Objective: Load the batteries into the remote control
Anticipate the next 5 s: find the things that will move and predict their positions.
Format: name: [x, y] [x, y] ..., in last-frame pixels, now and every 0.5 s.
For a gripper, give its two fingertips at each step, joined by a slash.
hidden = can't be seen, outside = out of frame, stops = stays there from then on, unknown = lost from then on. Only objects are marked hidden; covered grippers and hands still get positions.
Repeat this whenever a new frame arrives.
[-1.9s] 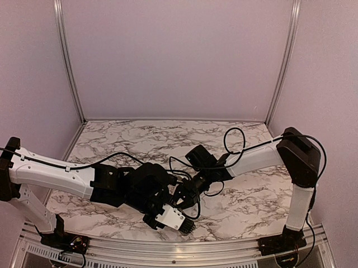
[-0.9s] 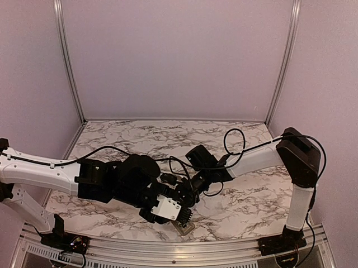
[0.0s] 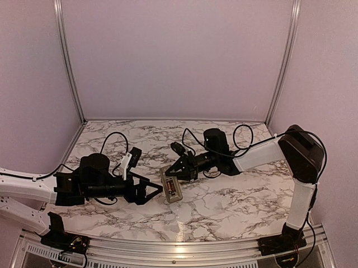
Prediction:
grey remote control: [171, 184] [171, 182] [170, 181] [171, 180] [170, 180] [169, 180] [170, 183] [171, 183] [184, 177] [196, 174] [208, 173]
small battery: [170, 187] [171, 186] [170, 185] [171, 184] [169, 183] [169, 183] [168, 187] [170, 187] [182, 180] [194, 176] [206, 176]
robot's left gripper: [149, 181]/[162, 188] [162, 186]/[171, 187] [164, 184]/[171, 184] [166, 185]/[172, 185] [168, 186]/[172, 187] [168, 186]/[171, 186] [163, 183]/[170, 183] [165, 184]/[173, 185] [162, 183]/[174, 184] [169, 157]/[183, 165] [179, 166]/[186, 174]
robot's right gripper: [166, 174]/[167, 176] [166, 173]/[167, 175] [166, 171]/[166, 173] [167, 170]/[167, 172] [165, 170]/[165, 173] [165, 169]/[165, 172] [165, 173]/[165, 175] [166, 173]/[167, 175] [170, 170]/[171, 172] [200, 161]/[202, 163] [213, 167]/[214, 168]

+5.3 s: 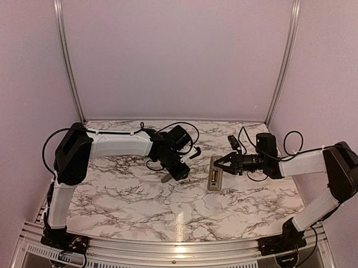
grey remote control: [215, 173] [217, 169] [218, 168] [220, 168] [227, 162] [221, 164] [207, 165] [196, 165] [193, 163] stops
small battery: [213, 176] [215, 173] [216, 172] [217, 171] [225, 165] [218, 167] [203, 168] [192, 168] [189, 167] hidden hidden
small battery: [185, 182] [185, 182] [186, 185] [191, 190] hidden hidden [178, 160] [187, 154] [192, 159] [193, 160] [193, 162]
robot's left gripper: [179, 170]/[186, 178] [185, 174]/[188, 178] [180, 177]/[184, 182] [181, 175]/[189, 184] [190, 187]/[194, 193] [179, 191]/[180, 192] [173, 160]/[175, 161] [188, 158]/[190, 158] [191, 155]/[192, 156] [193, 158]/[194, 159] [191, 157]/[197, 160]
robot's right gripper: [215, 163]/[216, 165] [217, 159]/[218, 161] [217, 159]/[218, 161] [220, 158]/[220, 160] [229, 152]/[229, 153] [228, 154]/[228, 155] [207, 157]/[207, 158] [196, 155]/[196, 156] [195, 153]/[195, 154] [194, 150]/[194, 152] [195, 149]/[194, 151]

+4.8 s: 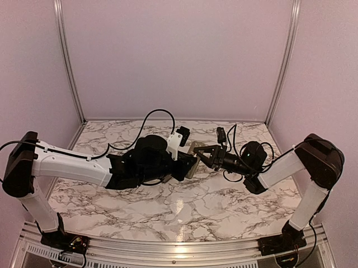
grey remote control: [192, 160] [192, 161] [191, 164] [186, 169] [182, 180] [181, 182] [181, 183] [181, 183] [182, 184] stops
small battery: hidden hidden [188, 167] [183, 172] [180, 183] [179, 186] [179, 187] [179, 187] [180, 188] stops
small battery: [194, 161] [193, 164] [191, 167] [186, 172] [183, 183] [182, 185] [182, 186] [182, 186] [183, 188] stops
robot's left gripper: [191, 158]/[196, 160] [186, 154]/[198, 160] [169, 150]/[185, 154] [169, 160]/[174, 171] [174, 177]/[175, 185] [177, 177]/[178, 184] [179, 177]/[180, 183] [180, 179]/[181, 184] [181, 181]/[181, 185] [183, 184]/[183, 187] [184, 183]/[184, 185]
robot's right gripper: [195, 150]/[194, 151] [195, 150]/[194, 152] [193, 153]/[193, 154] [184, 160]/[184, 161] [179, 172]/[179, 173] [178, 171]/[178, 173] [177, 172]/[177, 173] [177, 173]/[177, 174] [177, 174]/[178, 175] [179, 176]/[180, 177] [180, 175]/[181, 176]

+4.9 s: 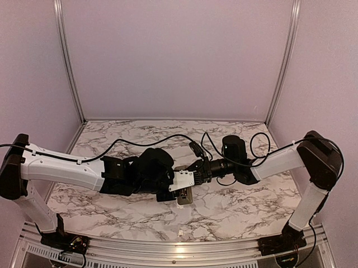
grey remote control: [183, 185] [186, 181] [193, 171] [198, 166] [195, 169] [194, 168] [192, 168] [178, 188] [170, 202] [168, 204] [168, 205]
small battery: [182, 189] hidden [192, 175] [195, 170] hidden hidden hidden hidden hidden hidden [163, 204]
small battery: [185, 189] hidden [195, 175] [198, 170] hidden hidden hidden hidden hidden hidden [164, 206]
robot's left gripper: [183, 183]/[184, 185] [185, 184]/[185, 186] [178, 177]/[181, 186] [169, 154]/[183, 164] [187, 159]/[205, 167] [188, 165]/[204, 171] [189, 166]/[201, 171] [174, 189]/[182, 198] [166, 201]/[172, 211] [165, 199]/[171, 213] [155, 162]/[168, 177]
robot's right gripper: [180, 175]/[180, 176] [182, 172]/[183, 173] [192, 162]/[192, 164] [198, 157]/[198, 159] [195, 159]/[196, 160] [195, 158]/[196, 160] [195, 156]/[197, 158] [208, 147]/[213, 151] [219, 141]/[230, 142] [221, 142]/[233, 143] [217, 146]/[228, 146]

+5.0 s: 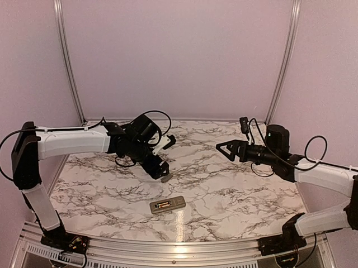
grey battery cover: [167, 178] [167, 178] [167, 178] [164, 175] [162, 172] [160, 187] [159, 199] [163, 203] stops
robot's left gripper: [155, 160]/[168, 174] [155, 169]/[166, 177] [160, 172]/[168, 179] [160, 176]/[165, 180] [155, 176]/[159, 180] [152, 189]/[155, 194] [152, 197]/[153, 202] [156, 200]/[157, 205] [156, 201]/[158, 207] stops
robot's right gripper: [217, 146]/[227, 147] [212, 152]/[222, 152] [210, 154]/[219, 155] [211, 153]/[218, 153] [210, 153]/[218, 154] stops

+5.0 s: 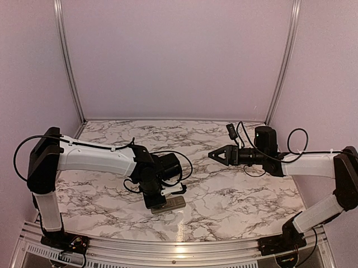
robot's left gripper: [156, 200]/[159, 208] [155, 193]/[160, 208] [153, 184]/[158, 193] [153, 190]/[157, 199] [153, 194]/[157, 203] [153, 196]/[157, 205] [154, 197]/[157, 206] [152, 196]/[156, 207] [151, 192]/[157, 205] [156, 179]/[163, 194] [157, 199]/[163, 214]

